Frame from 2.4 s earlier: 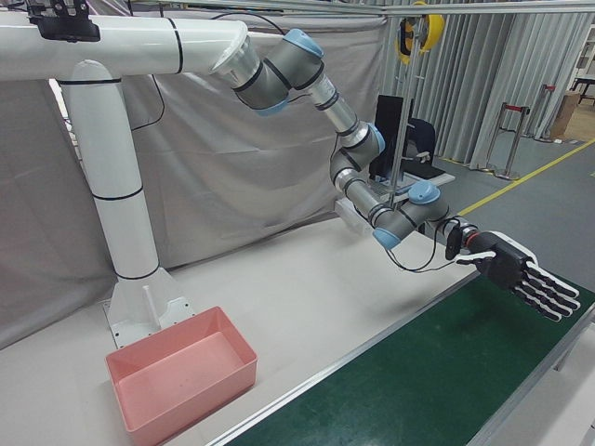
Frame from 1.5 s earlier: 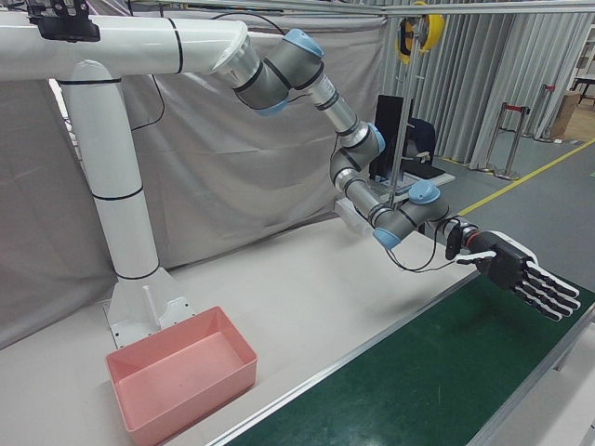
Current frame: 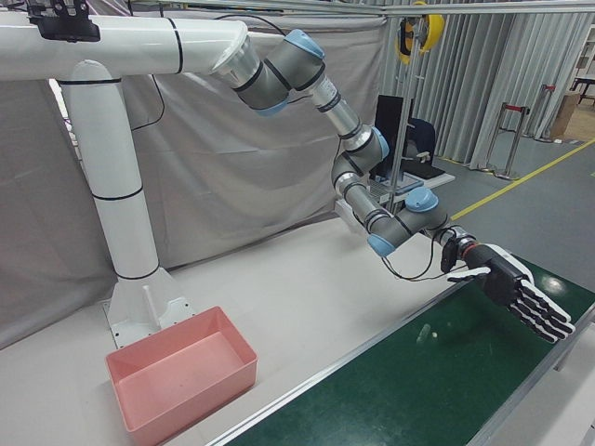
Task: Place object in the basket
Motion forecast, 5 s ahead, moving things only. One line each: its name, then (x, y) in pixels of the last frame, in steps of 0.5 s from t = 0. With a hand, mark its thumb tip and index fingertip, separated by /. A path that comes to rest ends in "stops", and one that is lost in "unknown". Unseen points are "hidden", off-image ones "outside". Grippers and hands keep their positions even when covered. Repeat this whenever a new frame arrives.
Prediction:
orange drink bottle with yellow cap: hidden hidden hidden hidden hidden (325, 439) (354, 417) (383, 394) (407, 375) (429, 357) (442, 343)
five-fingered robot hand: (447, 277)/(574, 328) (447, 278)/(577, 330) (447, 278)/(578, 329) (444, 282)/(577, 336) (440, 288)/(575, 345) (437, 293)/(572, 353) (435, 293)/(570, 354) (433, 294)/(567, 354) (423, 298)/(554, 364) (412, 304)/(536, 375) (424, 308)/(493, 344)

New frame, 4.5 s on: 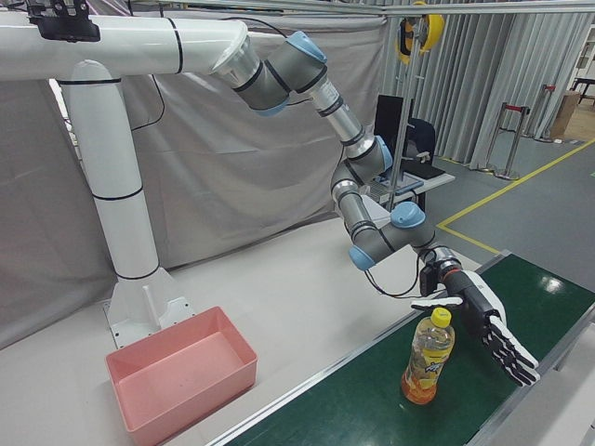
orange drink bottle with yellow cap: (429, 358) (442, 343) (455, 329) (432, 315) (399, 304) (326, 306) (253, 307) (213, 300) (197, 300) (194, 306) (202, 320)
five-fingered robot hand: (412, 304)/(538, 376) (424, 307)/(495, 345) (435, 311)/(452, 315) (411, 295)/(422, 297) (378, 281)/(385, 284) (308, 278)/(308, 286) (238, 275)/(231, 289) (205, 266)/(186, 283) (190, 260)/(161, 291) (185, 256)/(148, 309) (182, 253)/(142, 317)

